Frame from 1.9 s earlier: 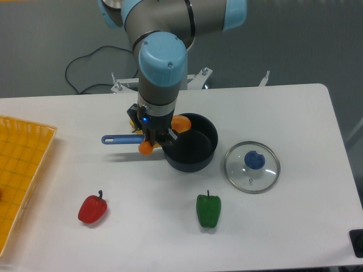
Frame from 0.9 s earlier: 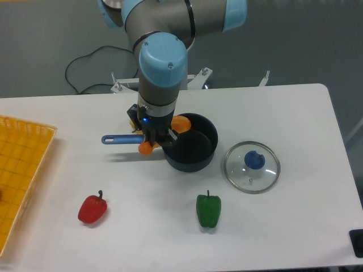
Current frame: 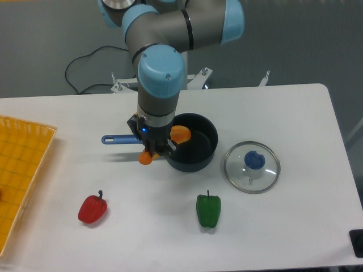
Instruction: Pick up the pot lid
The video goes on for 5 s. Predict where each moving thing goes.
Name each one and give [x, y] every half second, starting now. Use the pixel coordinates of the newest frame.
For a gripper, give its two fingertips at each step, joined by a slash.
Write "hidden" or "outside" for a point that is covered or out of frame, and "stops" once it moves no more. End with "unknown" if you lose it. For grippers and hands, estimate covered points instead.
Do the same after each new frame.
baguette: [164, 144] [162, 155] [159, 162] stops
gripper: [152, 152]/[147, 149] [159, 162]/[143, 149] [168, 162]/[143, 141] [183, 159]/[157, 139] [216, 151]/[192, 128] [180, 165]/[151, 149] [158, 189]/[128, 178] [155, 194]/[128, 183] [154, 196]/[128, 184] [152, 194]/[131, 184] [147, 191]/[137, 186]

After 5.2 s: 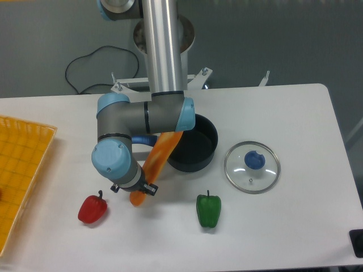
baguette: [157, 163] [159, 163] [164, 162] [163, 160] [160, 157] [162, 153] [165, 151] stops
gripper: [145, 190]/[139, 187] [144, 189]/[139, 186] [146, 185]/[140, 182] [144, 179]/[138, 175] [140, 176]/[134, 172] [146, 164]/[139, 159] [157, 167]/[137, 153] [165, 171]/[139, 152] [207, 170]/[185, 146] [246, 164]/[221, 144] [269, 168]/[243, 150]

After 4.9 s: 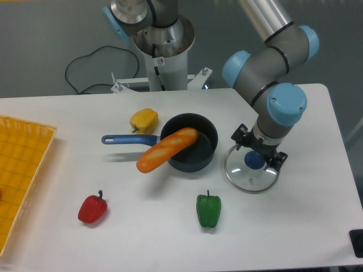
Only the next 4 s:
glass pot lid with blue knob: [252, 167] [252, 167] [251, 167] [250, 166] [250, 166] [254, 167] [245, 165] [231, 154] [226, 151]
gripper: [265, 167]/[239, 149] [269, 167]/[245, 149] [266, 168]/[242, 150] [264, 167]/[241, 150] [258, 165]/[244, 155] [259, 164]/[251, 158] [250, 162]/[241, 155] [235, 152]/[227, 144] [230, 148]/[222, 141]

